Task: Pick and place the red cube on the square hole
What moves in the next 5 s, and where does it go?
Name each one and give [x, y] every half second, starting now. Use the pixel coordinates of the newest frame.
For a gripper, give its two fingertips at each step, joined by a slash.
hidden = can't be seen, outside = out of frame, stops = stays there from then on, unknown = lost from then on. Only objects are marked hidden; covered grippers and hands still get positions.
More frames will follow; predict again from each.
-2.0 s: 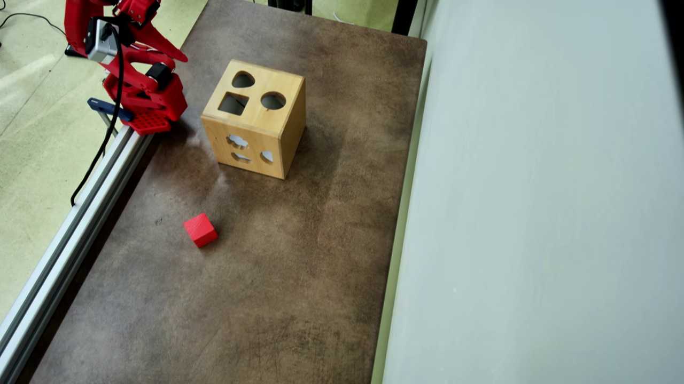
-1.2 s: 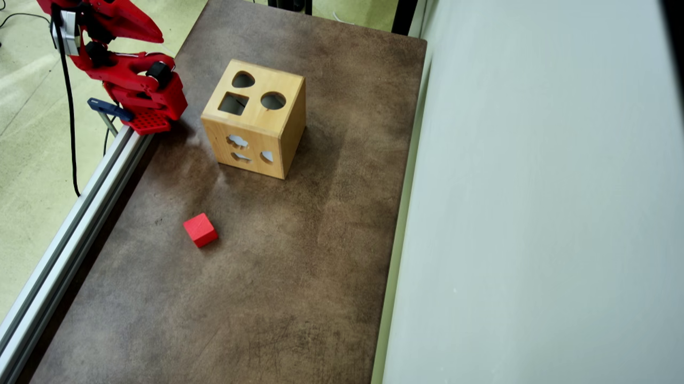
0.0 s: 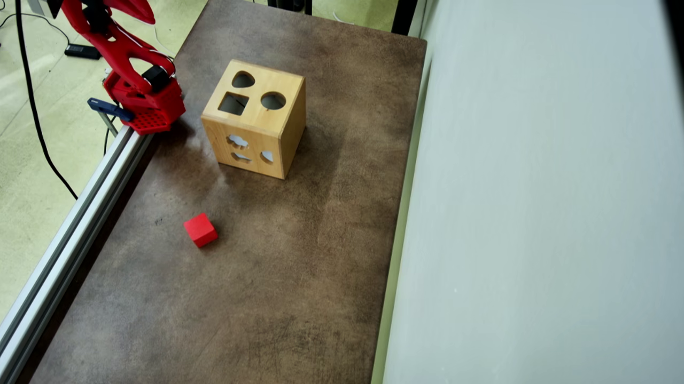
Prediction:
gripper: [163, 30]/[163, 30] [155, 76]/[155, 76] [169, 123]/[169, 123] [176, 139]/[176, 139] [176, 139]/[176, 139] [178, 142]/[175, 137] [178, 142]/[167, 118] [180, 147]/[166, 114] [182, 151]/[167, 116] [189, 166]/[171, 126] [173, 173]/[150, 135]

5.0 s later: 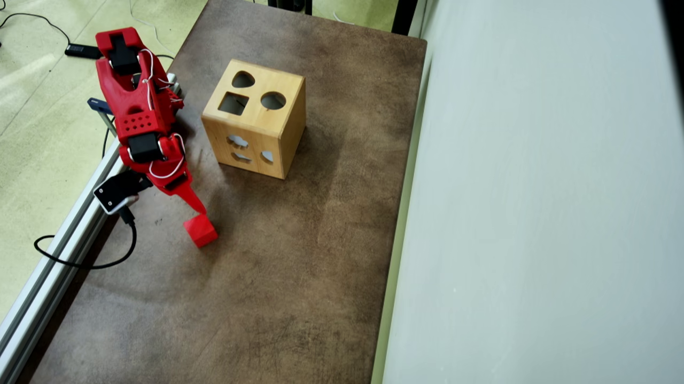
red cube: [201, 230] [201, 230] [201, 230] [201, 230] [201, 230] [201, 230] [201, 230] [198, 227] [194, 224] [189, 214] [176, 179]
gripper: [173, 173]/[150, 135] [177, 184]/[155, 146] [183, 198]/[161, 162] [189, 216]/[168, 180] [197, 220]/[174, 186] [197, 220]/[175, 185] [197, 220]/[177, 189] [197, 220]/[189, 207] [197, 221]/[189, 208] [187, 207]/[178, 194] [175, 183]/[168, 172]

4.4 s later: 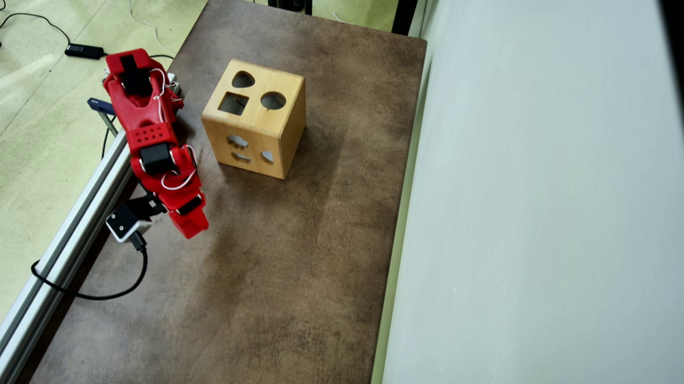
red cube: [191, 221] [179, 186] [166, 151] [165, 111] [215, 73] [245, 57] [236, 80] [233, 87] [231, 91] [229, 95] [229, 98]
gripper: [191, 216]/[182, 203] [177, 187]/[169, 175] [165, 161]/[158, 153] [174, 122]/[167, 120] [224, 81]/[213, 84] [249, 60]/[236, 62] [236, 83]/[221, 81] [233, 87]/[218, 83] [231, 89]/[216, 85] [228, 94]/[213, 89] [228, 95]/[214, 90]

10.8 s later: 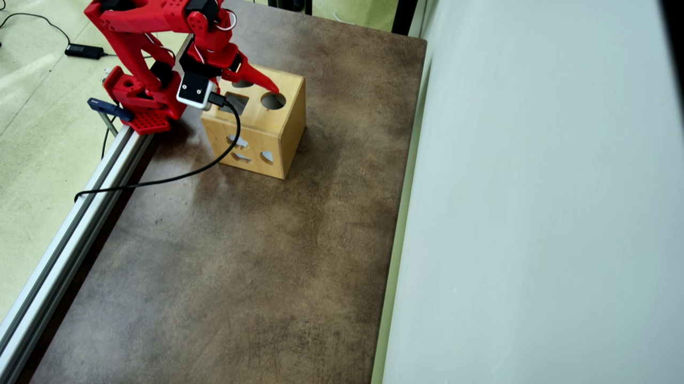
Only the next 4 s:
gripper: [226, 95]/[183, 78] [226, 87]/[163, 64] [225, 84]/[162, 63] [220, 76]/[160, 63] [214, 70]/[158, 63] stops

